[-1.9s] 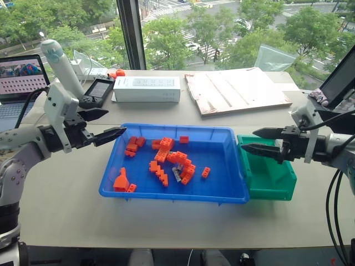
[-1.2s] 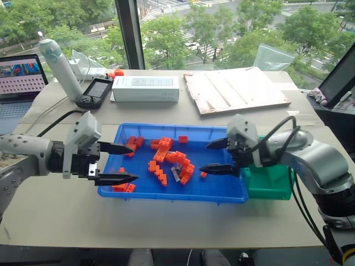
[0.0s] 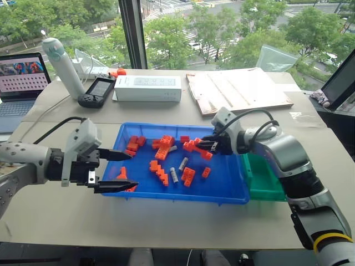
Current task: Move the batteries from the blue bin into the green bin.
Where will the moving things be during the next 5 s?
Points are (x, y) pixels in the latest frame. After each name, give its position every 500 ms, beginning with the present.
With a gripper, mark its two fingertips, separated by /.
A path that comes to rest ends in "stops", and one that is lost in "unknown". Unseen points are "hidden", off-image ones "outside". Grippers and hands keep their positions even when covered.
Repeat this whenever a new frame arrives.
grey battery: (183, 164) (180, 164) (181, 164) (181, 163) (183, 162) (253, 120) (257, 145) (262, 170) hidden hidden hidden
grey battery: (174, 175) (172, 175) (172, 175) (172, 175) (172, 175) (177, 175) (176, 175) (175, 175) (175, 174) (175, 173) (195, 167)
large orange brick cluster: (197, 149) (208, 147) (208, 147) (209, 147) (209, 147) (214, 147) (213, 147) (212, 147) (211, 147) (210, 147) hidden
stacked orange bricks: (188, 176) (187, 177) (188, 177) (194, 180) (194, 178) (199, 179) (197, 179) stops
left gripper: (133, 157)/(139, 183) (133, 156)/(139, 182) (131, 160)/(136, 186) (126, 163)/(133, 189) (125, 163)/(133, 190) (151, 136)/(155, 164) (141, 139)/(145, 165) (130, 141)/(135, 167) (128, 142)/(135, 168) (129, 142)/(138, 168) (130, 142)/(139, 168)
right gripper: (200, 139)/(196, 145) (204, 138)/(199, 147) (185, 143)/(178, 163) (183, 155)/(175, 171) (184, 154)/(178, 167) (254, 114)/(242, 129) (223, 134)/(216, 153) (193, 154)/(190, 177) (179, 163)/(179, 185) (173, 164)/(174, 183) (181, 153)/(180, 171)

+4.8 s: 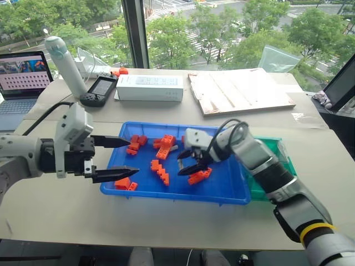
grey battery: (181, 166) (215, 170) (250, 173) (271, 176) hidden hidden hidden hidden hidden hidden hidden
grey battery: (173, 149) (172, 149) (171, 149) (170, 152) (167, 164) (163, 177) (162, 182) (162, 181) (163, 181) (171, 165) (181, 146)
square orange brick: (168, 141) (167, 141) (166, 141) (166, 140) (166, 136) (166, 132) (161, 134) (151, 144) (141, 153) (143, 153) (145, 152)
long flat orange brick: (164, 151) (163, 151) (162, 152) (162, 152) (160, 152) (158, 152) (157, 152) (157, 152) (156, 153) (158, 153) (159, 153)
zigzag orange brick stack: (160, 172) (159, 173) (159, 173) (158, 173) (156, 174) (154, 174) (153, 175) (151, 175) (150, 175) (152, 175) (154, 175)
left gripper: (131, 144)/(140, 170) (130, 140)/(137, 166) (128, 137)/(135, 163) (119, 137)/(127, 162) (115, 139)/(125, 165) (112, 141)/(122, 167) (112, 142)/(122, 168) (115, 142)/(125, 168) (119, 142)/(128, 168) (123, 141)/(132, 167) (128, 140)/(137, 166)
right gripper: (177, 157)/(177, 175) (187, 147)/(185, 166) (196, 137)/(192, 158) (187, 135)/(182, 157) (177, 131)/(171, 148) (167, 127)/(159, 140) (164, 132)/(156, 145) (167, 148)/(162, 165) (171, 164)/(167, 185) (177, 154)/(171, 170) (186, 140)/(181, 151)

